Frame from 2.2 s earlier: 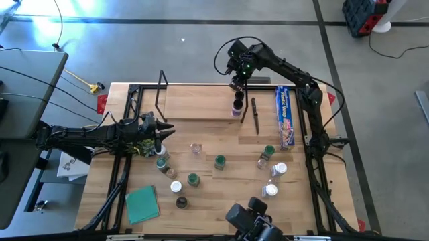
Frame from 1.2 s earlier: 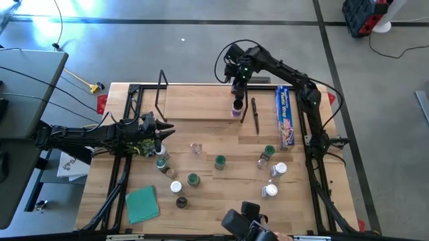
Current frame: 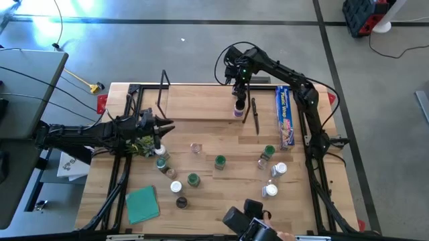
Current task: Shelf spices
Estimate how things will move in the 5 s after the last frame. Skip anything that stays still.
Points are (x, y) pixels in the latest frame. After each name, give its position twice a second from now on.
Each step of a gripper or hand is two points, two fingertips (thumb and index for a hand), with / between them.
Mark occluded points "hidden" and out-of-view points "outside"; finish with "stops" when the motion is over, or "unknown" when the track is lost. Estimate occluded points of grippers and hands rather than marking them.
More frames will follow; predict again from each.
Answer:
hand on the right: (276, 233)/(266, 213) (263, 238)/(277, 228) outside outside outside outside outside outside outside outside outside
robot's left gripper: (174, 121)/(175, 126) (200, 104)/(201, 106) (225, 84)/(225, 84) (235, 77)/(235, 77) (238, 80)/(238, 80) (240, 84)/(240, 84) (233, 80)/(233, 80) (221, 98)/(221, 98) (224, 110)/(224, 110) (230, 113)/(230, 113) (232, 112)/(232, 112)
robot's right gripper: (237, 90)/(240, 81) (239, 78)/(243, 67) (244, 99)/(247, 86) (250, 107)/(255, 92) (249, 109)/(255, 94) (249, 108)/(254, 93) (266, 111)/(273, 100) (259, 102)/(266, 98) (251, 100)/(253, 99) (248, 99)/(250, 97) (246, 98)/(248, 97)

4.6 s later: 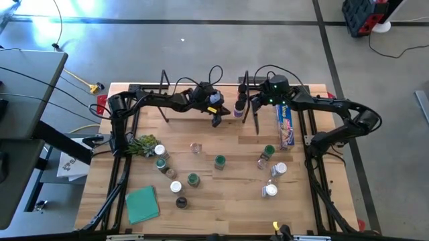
robot's left gripper: (230, 112)/(230, 112) (233, 112)/(233, 112) (232, 111)/(232, 111) (233, 109)/(233, 109) (237, 110)/(237, 110) (230, 110)/(230, 110) (232, 105)/(232, 105) (233, 103)/(233, 103) (233, 98)/(233, 98) stops
robot's right gripper: (247, 98)/(249, 97) (246, 98)/(248, 96) (247, 96)/(248, 95) (249, 94)/(251, 93) (249, 95)/(251, 94) (254, 105)/(256, 104) (246, 106)/(248, 104) (246, 103)/(248, 101) (250, 92)/(252, 91) (245, 92)/(248, 91) (249, 88)/(251, 87)

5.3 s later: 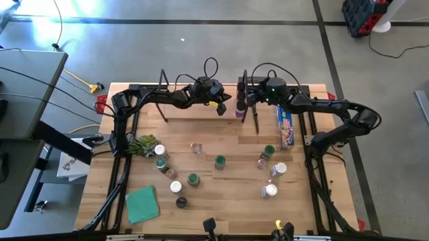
robot's left gripper: (231, 96)/(231, 96) (230, 97)/(230, 97) (231, 97)/(231, 97) (230, 97)/(230, 97) (230, 97)/(230, 97) (227, 93)/(227, 93) (206, 99)/(206, 99) (162, 108)/(162, 108) (157, 113)/(157, 113) (160, 111)/(160, 111) (162, 113)/(162, 113)
robot's right gripper: (248, 90)/(250, 89) (257, 91)/(259, 90) (254, 83)/(256, 83) (245, 89)/(247, 88) (245, 88)/(247, 87) (271, 84)/(274, 82) (269, 102)/(271, 100) (244, 128)/(245, 125) (212, 156)/(211, 152) (191, 194)/(185, 186) (182, 205)/(176, 193)

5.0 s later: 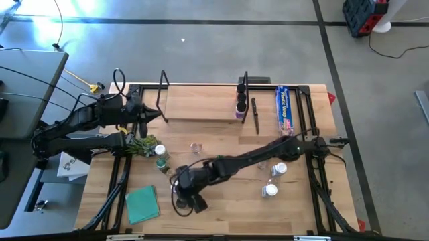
black-capped dark red spice jar: (182, 203) (182, 203) (182, 203) (182, 203) (182, 203) (182, 203) (183, 191) (199, 148) (207, 137) stops
robot's left gripper: (162, 113)/(162, 113) (162, 114)/(162, 114) (161, 113)/(161, 113) (161, 113)/(161, 113) (161, 113)/(161, 113) (161, 113)/(161, 113) (161, 113)/(161, 113) (162, 115)/(162, 115) (172, 122)/(172, 122) (187, 138)/(187, 138) (198, 135)/(198, 140)
robot's right gripper: (182, 205)/(176, 193) (182, 206)/(180, 192) (180, 208)/(179, 194) (179, 208)/(178, 193) (183, 210)/(182, 196) (181, 210)/(180, 200) (180, 201)/(179, 190) (201, 146)/(202, 137) (203, 136)/(206, 129) (203, 137)/(206, 127) (217, 135)/(222, 123)

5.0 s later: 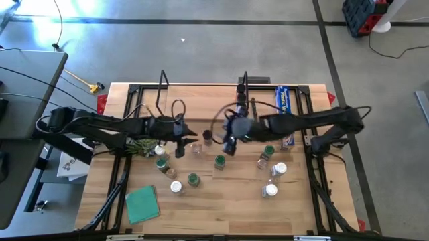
black-capped dark red spice jar: (208, 137) (208, 137) (208, 137) (208, 128) (213, 96) (221, 90) (230, 85) (234, 83) stops
robot's left gripper: (198, 135)/(198, 140) (207, 128)/(209, 140) (211, 127)/(213, 136) (210, 127)/(212, 135) (215, 76)/(218, 84) (224, 55)/(226, 62) (232, 68)/(234, 74) (238, 72)/(240, 79) stops
robot's right gripper: (217, 135)/(222, 123) (226, 154)/(230, 140) (227, 157)/(231, 143) (234, 147)/(239, 133) (249, 112)/(256, 99) (256, 99)/(263, 87) stops

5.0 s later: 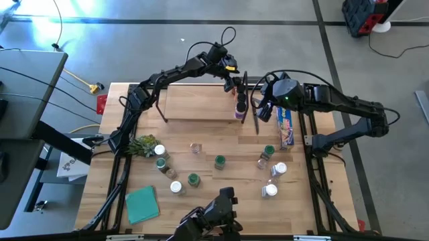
robot's left gripper: (239, 72)/(240, 81) (231, 59)/(233, 69) (227, 74)/(228, 81) (232, 78)/(233, 83) (232, 76)/(233, 81) (218, 77)/(218, 80) (192, 99)/(192, 99) (185, 108)/(185, 108) (185, 114)/(185, 114) stops
robot's right gripper: (253, 99)/(260, 87) (253, 99)/(260, 87) (253, 99)/(260, 87) (253, 99)/(260, 87) (254, 99)/(260, 87) (255, 127)/(257, 116) (233, 157)/(231, 145) (212, 165)/(215, 154) (217, 165)/(221, 154) (217, 163)/(220, 152) (217, 160)/(219, 153)

